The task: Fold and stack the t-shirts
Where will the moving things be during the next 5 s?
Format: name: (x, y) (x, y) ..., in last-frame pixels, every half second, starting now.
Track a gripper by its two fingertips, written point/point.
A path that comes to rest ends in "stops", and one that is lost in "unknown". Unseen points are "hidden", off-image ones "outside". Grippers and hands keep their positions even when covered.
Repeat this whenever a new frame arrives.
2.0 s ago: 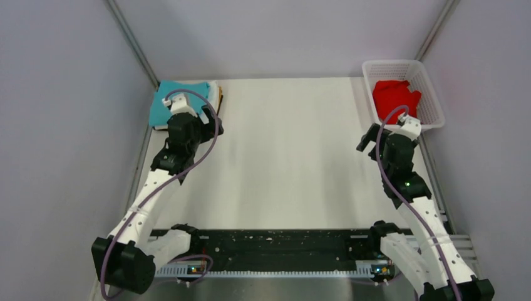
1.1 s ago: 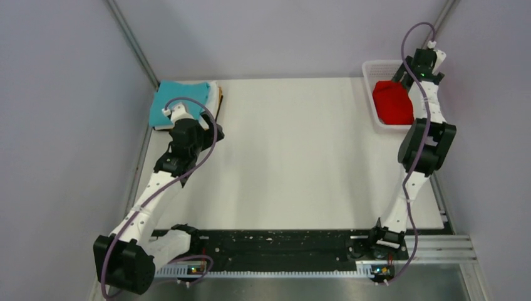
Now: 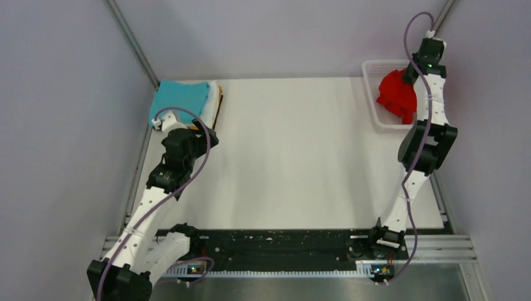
red t-shirt: (399, 95) (367, 50) (325, 120) (303, 160) (303, 160) (303, 160) (304, 161) (305, 161) (301, 159) (290, 146) (277, 107)
robot's left gripper: (193, 144)/(213, 131) (194, 145)/(214, 134) (194, 146)/(215, 135) (197, 149)/(218, 139) (214, 158)/(235, 150) (242, 179)/(261, 178) (251, 175)/(265, 174) (270, 173)/(270, 173) (260, 174)/(260, 174) (228, 136)/(228, 136) (179, 95)/(179, 95)
robot's right gripper: (405, 79)/(409, 80) (365, 31)/(369, 31) (304, 82)/(307, 81) (324, 118)/(348, 119) (329, 131)/(353, 132) (319, 136)/(342, 134) (281, 124)/(300, 116) (280, 121)/(291, 116) (293, 120)/(293, 120) (333, 85)/(333, 85) (383, 64)/(384, 64)

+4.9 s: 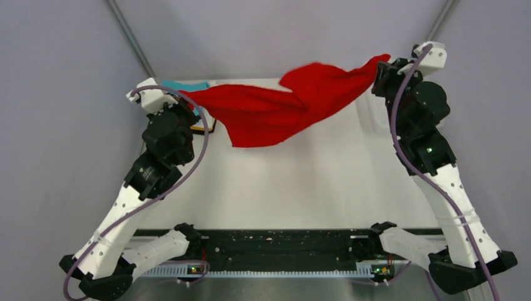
red t-shirt: (278, 104) (271, 128) (285, 160) (287, 162) (288, 162) (288, 162) (288, 162) (289, 162) (289, 162) (290, 161) (293, 158)
robot's left gripper: (182, 97)/(182, 97) (175, 94)/(175, 94) (215, 121)/(215, 121) (224, 122)/(243, 115) (210, 142)/(231, 134) (209, 174)/(230, 165) (214, 175)/(234, 166) (218, 178)/(239, 170) (222, 178)/(242, 171) (227, 180)/(245, 174) (241, 175)/(241, 175)
robot's right gripper: (382, 61)/(382, 61) (398, 88)/(398, 88) (370, 142)/(371, 142) (360, 158)/(379, 164) (308, 141)/(330, 135) (298, 157)/(310, 149) (309, 150)/(319, 147) (310, 155)/(318, 153) (311, 156)/(312, 156) (320, 138)/(320, 138) (325, 140)/(325, 140)

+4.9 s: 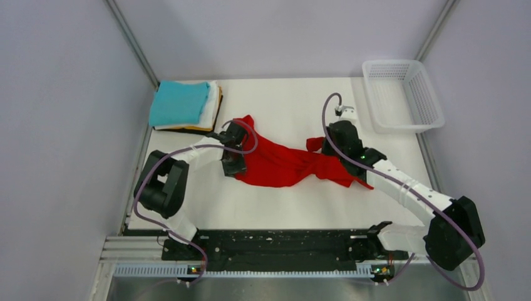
red t-shirt: (291, 161) (308, 140) (319, 117) (312, 123) (296, 152) (290, 167) stops
robot's left gripper: (236, 177)/(243, 175) (244, 150)/(244, 150) (214, 56)/(214, 56) (180, 57)/(180, 57) (215, 43)/(215, 43) (222, 112)/(243, 110) (232, 121)/(253, 117) (244, 155)/(264, 150) (243, 155)/(263, 148) (243, 156)/(263, 150) (240, 148)/(260, 143)
robot's right gripper: (324, 141)/(324, 141) (346, 127)/(346, 127) (409, 71)/(409, 71) (449, 56)/(449, 56) (375, 43)/(375, 43) (322, 105)/(340, 104) (324, 112)/(347, 113) (324, 120)/(345, 124) (320, 81)/(339, 85) (322, 95)/(344, 97) (340, 152)/(364, 158)

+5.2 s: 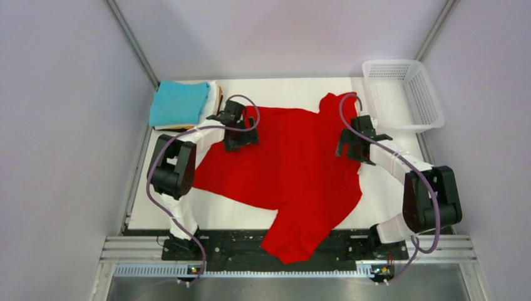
red t-shirt: (291, 166) (289, 165) (290, 165) (290, 165) (290, 165) (295, 161) (303, 164) stops
robot's left gripper: (238, 150)/(258, 143) (235, 148)/(254, 141) (233, 148)/(252, 140) (233, 148)/(252, 140) (235, 135)/(254, 127) (239, 146)/(257, 136) (248, 167)/(267, 157) (234, 144)/(253, 135) (231, 149)/(248, 141) (230, 144)/(243, 137) (230, 136)/(238, 131)
robot's right gripper: (341, 155)/(364, 160) (333, 147)/(354, 152) (351, 152)/(373, 160) (349, 147)/(372, 153) (333, 139)/(355, 143) (333, 122)/(354, 124) (330, 109)/(353, 108) (304, 148)/(324, 150) (302, 155)/(322, 157) stops

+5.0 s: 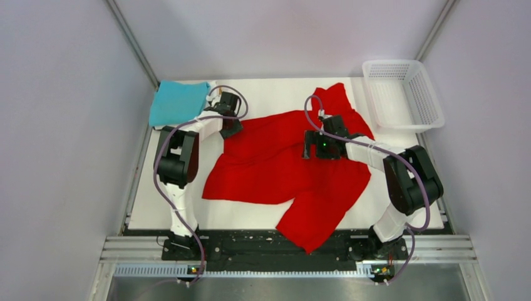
robot's left gripper: (230, 136)/(238, 132) (232, 125)/(232, 125) (230, 130)/(232, 129) (228, 136)/(231, 134) (226, 140)/(230, 137) (229, 136)/(231, 135) (229, 130)/(230, 129) (230, 131)/(230, 131) (232, 110)/(232, 110) (223, 99)/(228, 96) (223, 105)/(240, 94)

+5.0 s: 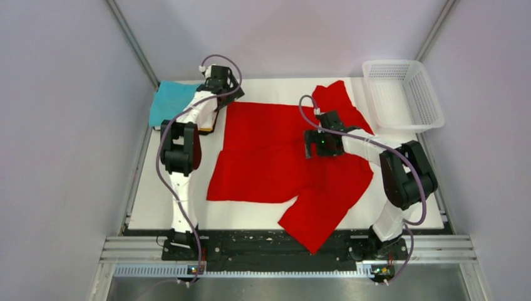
red t-shirt: (299, 157) (299, 157) (299, 153) (300, 146) stops
robot's left gripper: (223, 106)/(240, 95) (237, 124)/(256, 115) (235, 117)/(253, 108) (237, 108)/(252, 97) (225, 116)/(246, 107) (202, 197)/(221, 185) (210, 191)/(221, 183) (216, 187)/(223, 183) (217, 192)/(223, 187) (222, 193)/(222, 193) (222, 193)/(222, 193)
robot's right gripper: (307, 156)/(328, 154) (323, 123)/(344, 126) (327, 115)/(347, 116) (328, 109)/(348, 108) (326, 130)/(350, 130) (330, 161)/(353, 163) (330, 160)/(352, 161) (331, 159)/(354, 161) (333, 160)/(357, 163) (336, 161)/(360, 164) (321, 203)/(344, 201)

